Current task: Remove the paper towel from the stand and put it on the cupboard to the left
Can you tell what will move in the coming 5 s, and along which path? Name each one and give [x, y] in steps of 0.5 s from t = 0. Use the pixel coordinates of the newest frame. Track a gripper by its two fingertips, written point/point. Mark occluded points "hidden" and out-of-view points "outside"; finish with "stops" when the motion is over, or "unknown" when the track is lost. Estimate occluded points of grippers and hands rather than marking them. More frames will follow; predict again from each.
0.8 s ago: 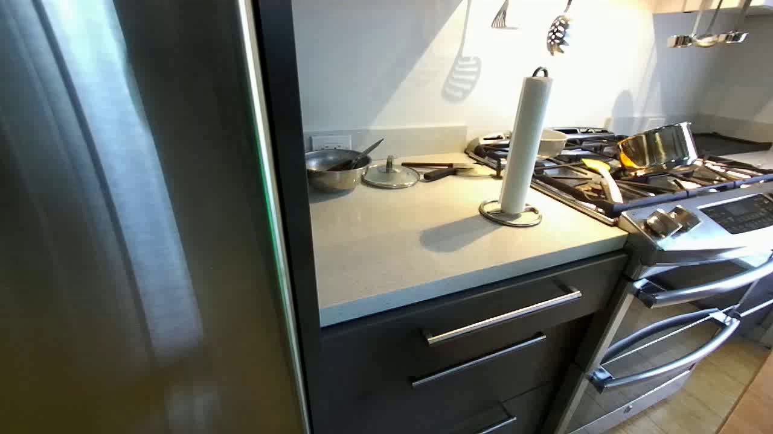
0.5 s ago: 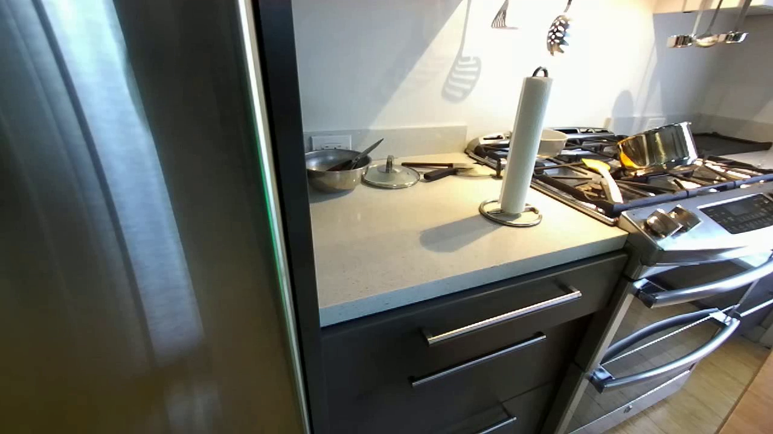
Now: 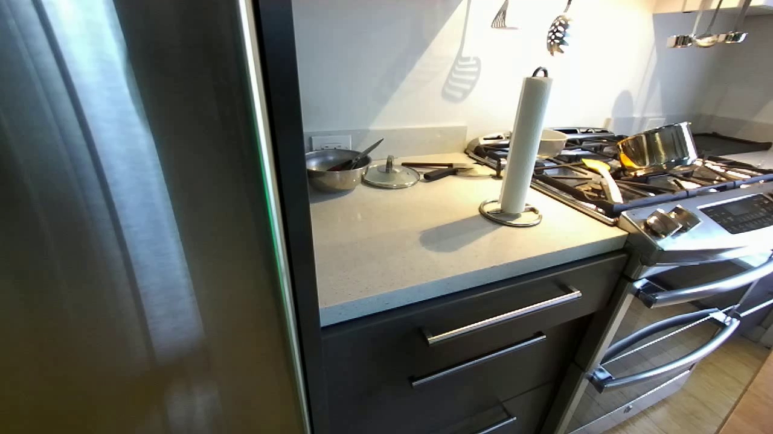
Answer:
white paper towel roll: [524, 145] [524, 145] [524, 145] [524, 145] [524, 145] [524, 145] [524, 145] [524, 137] [524, 129] [528, 111] [539, 71]
gripper: outside [652, 15]/[601, 6] [614, 45]/[569, 43] [603, 56]/[564, 58] [589, 69]/[555, 70] [565, 75]/[535, 76] [545, 86]/[526, 87] [542, 87]/[528, 88] [542, 81]/[528, 82] [544, 60]/[529, 61] [561, 13]/[545, 13]

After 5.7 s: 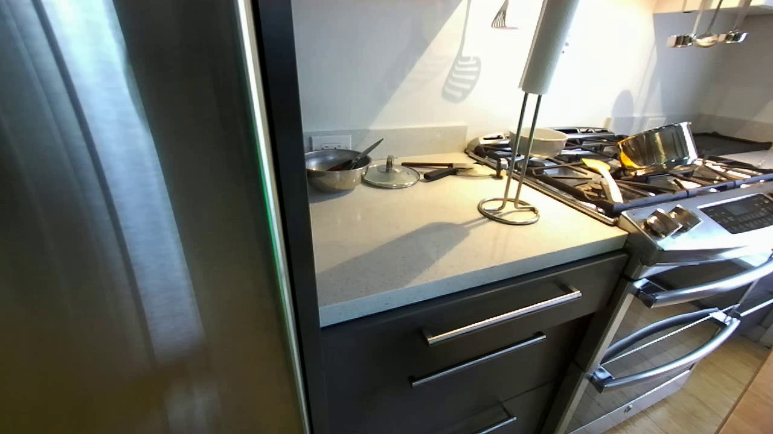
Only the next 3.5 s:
white paper towel roll: [554, 17] [537, 32] [519, 47] [502, 64] [493, 98] [484, 133] [476, 163] [476, 163]
gripper: outside outside outside outside [498, 58]/[483, 61] [494, 87]/[481, 92] [505, 56]/[478, 62] outside/[507, 1]

